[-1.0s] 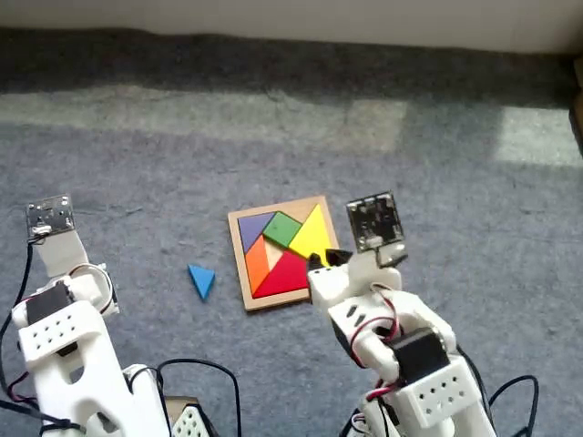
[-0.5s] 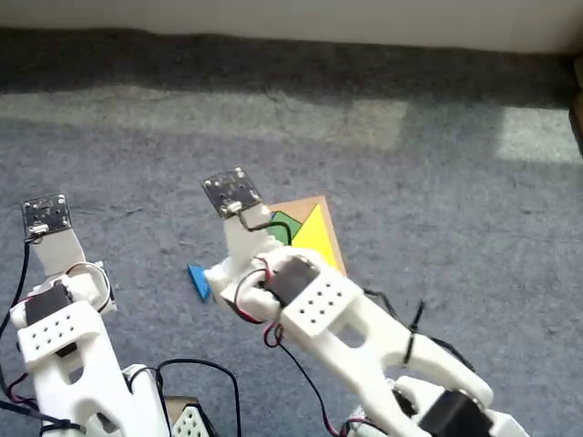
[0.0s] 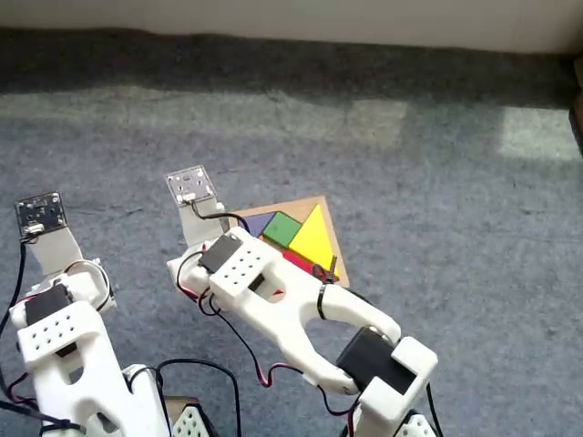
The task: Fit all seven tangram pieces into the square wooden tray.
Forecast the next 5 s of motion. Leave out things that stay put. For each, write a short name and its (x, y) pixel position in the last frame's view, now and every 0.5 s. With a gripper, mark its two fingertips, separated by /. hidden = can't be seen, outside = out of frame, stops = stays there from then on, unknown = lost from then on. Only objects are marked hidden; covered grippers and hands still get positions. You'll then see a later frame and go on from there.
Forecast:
right gripper: (217, 278)/(194, 289) (215, 276)/(193, 287) (213, 276)/(195, 285) (214, 276)/(197, 285) (254, 261)/(238, 269) (282, 250)/(266, 257) (285, 250)/(268, 257) (287, 250)/(271, 256) (288, 247)/(271, 255) (289, 242)/(271, 253) (295, 231)/(276, 240)

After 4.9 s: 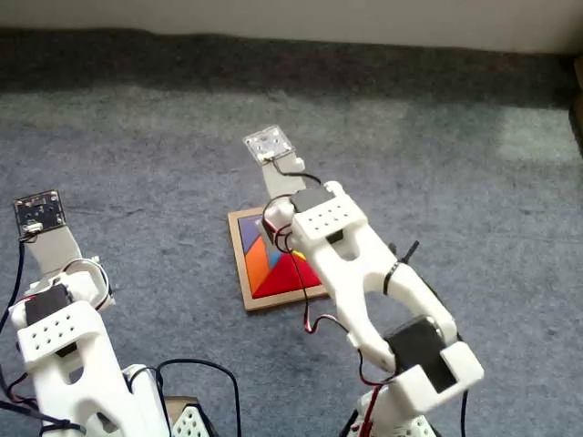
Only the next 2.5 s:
left gripper: (94, 302)/(87, 304) (90, 292)/(83, 294) (119, 294)/(112, 294) (159, 291)/(152, 290) (179, 299)/(171, 297) (179, 335)/(171, 333)
right gripper: (291, 234)/(272, 244) (311, 217)/(292, 225) (351, 212)/(343, 217) (377, 259)/(371, 262) (375, 309)/(368, 310) (375, 310)/(368, 311)

